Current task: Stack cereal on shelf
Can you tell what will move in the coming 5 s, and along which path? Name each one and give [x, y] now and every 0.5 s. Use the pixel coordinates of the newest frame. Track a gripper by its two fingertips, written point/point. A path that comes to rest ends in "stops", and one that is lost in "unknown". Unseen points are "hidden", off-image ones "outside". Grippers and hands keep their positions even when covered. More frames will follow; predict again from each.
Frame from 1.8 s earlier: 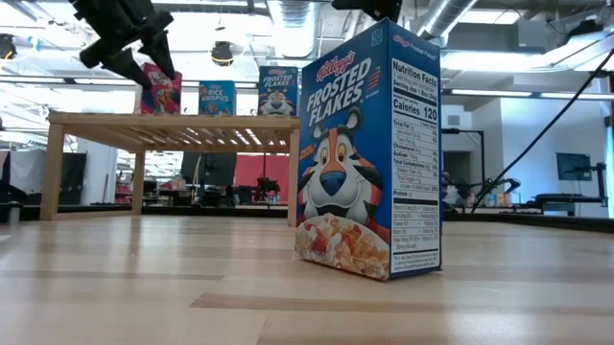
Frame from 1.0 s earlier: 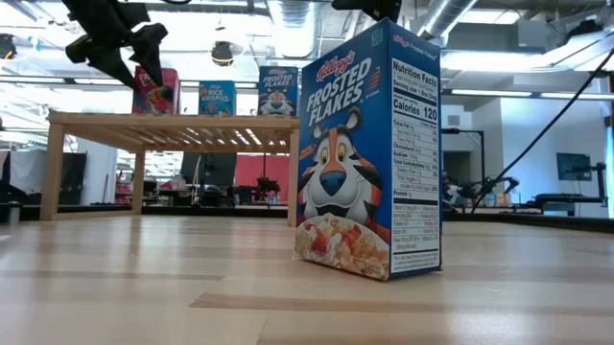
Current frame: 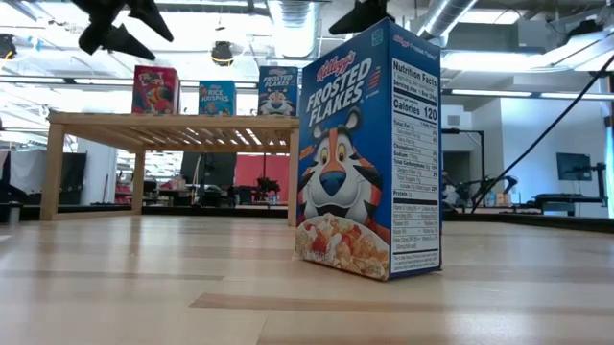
robot's left gripper: [156, 59]/[172, 43] [163, 81]/[183, 71] [148, 85]/[170, 80] [144, 83]/[166, 81] [139, 87]/[161, 86] [158, 68]/[177, 58] [171, 51]/[184, 34] stops
robot's right gripper: outside/[331, 32] [328, 1]/[335, 43] [328, 1]/[335, 42] [328, 1]/[335, 42] [328, 1]/[335, 42] [333, 8]/[341, 46] [347, 58]/[360, 79] [356, 100]/[372, 113] [352, 125]/[370, 135] [351, 158]/[370, 160] [352, 173]/[371, 174]

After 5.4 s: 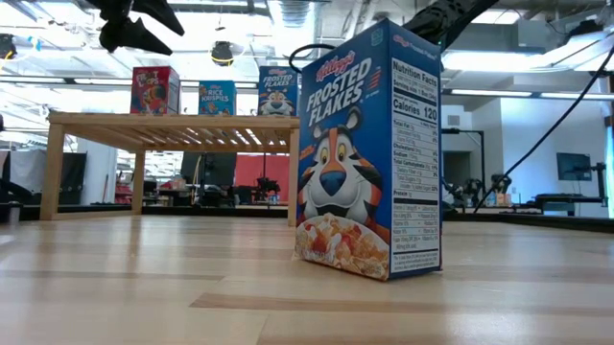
robot's left gripper: [171, 52]/[182, 34] [160, 52]/[161, 28] [151, 60]/[137, 31] [161, 76]/[146, 49] [164, 94]/[145, 71] [162, 109]/[145, 88] stops
robot's right gripper: [355, 171]/[369, 172] [356, 170]/[368, 171] [361, 159]/[373, 162] [369, 118]/[380, 123] [374, 76]/[384, 86] [370, 38]/[379, 53] outside outside outside outside [239, 37]/[245, 45]

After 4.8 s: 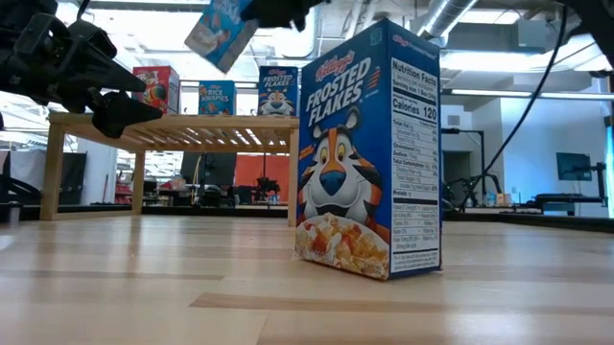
light blue Rice Krispies box: [224, 31] [221, 74] [219, 80] [217, 84] stops
robot's right gripper: [241, 14]/[247, 24] [237, 60]/[244, 66] [237, 65]/[243, 72] [235, 62]/[243, 70] [238, 60]/[246, 68] [241, 46]/[251, 57] [224, 49]/[238, 60] [203, 66]/[219, 77] [207, 76]/[224, 86] [210, 77]/[227, 86] [217, 79]/[236, 87]

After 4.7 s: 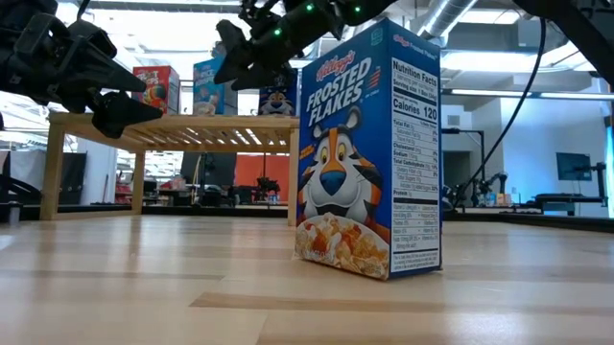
robot's right gripper: [215, 78]/[234, 86] [212, 75]/[232, 84] [200, 60]/[220, 72] [206, 74]/[225, 84] [203, 72]/[223, 83] [203, 45]/[224, 56] [219, 41]/[238, 49] [223, 57]/[243, 63] [219, 64]/[238, 71] [218, 64]/[238, 70] [223, 45]/[243, 52]

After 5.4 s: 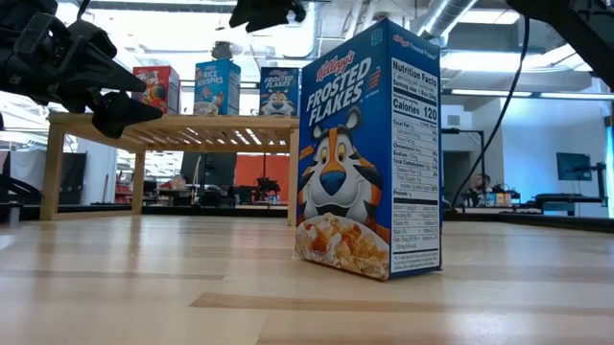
robot's right gripper: [231, 24]/[248, 29] [233, 39]/[241, 42] [234, 56]/[241, 58] [232, 67]/[239, 69] [223, 65]/[230, 68] [207, 51]/[215, 54] [205, 47]/[213, 50] [200, 55]/[208, 59] [202, 55]/[210, 59] [209, 60]/[217, 63] [209, 61]/[217, 64]

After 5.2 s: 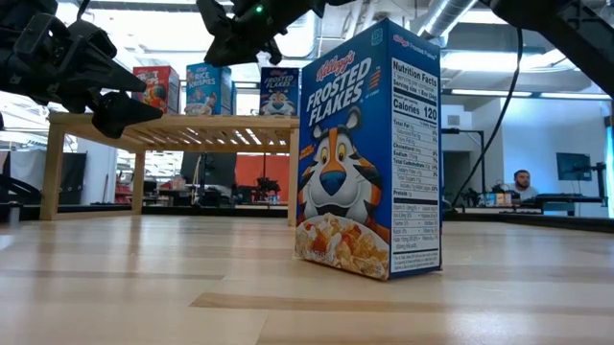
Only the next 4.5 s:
robot's right gripper: [206, 58]/[214, 62] [222, 21]/[229, 26] [273, 4]/[275, 12] outside/[332, 11] outside/[375, 16] outside/[393, 51] [320, 19]/[392, 92] [316, 23]/[399, 108] [323, 48]/[402, 118] [301, 72]/[387, 143]

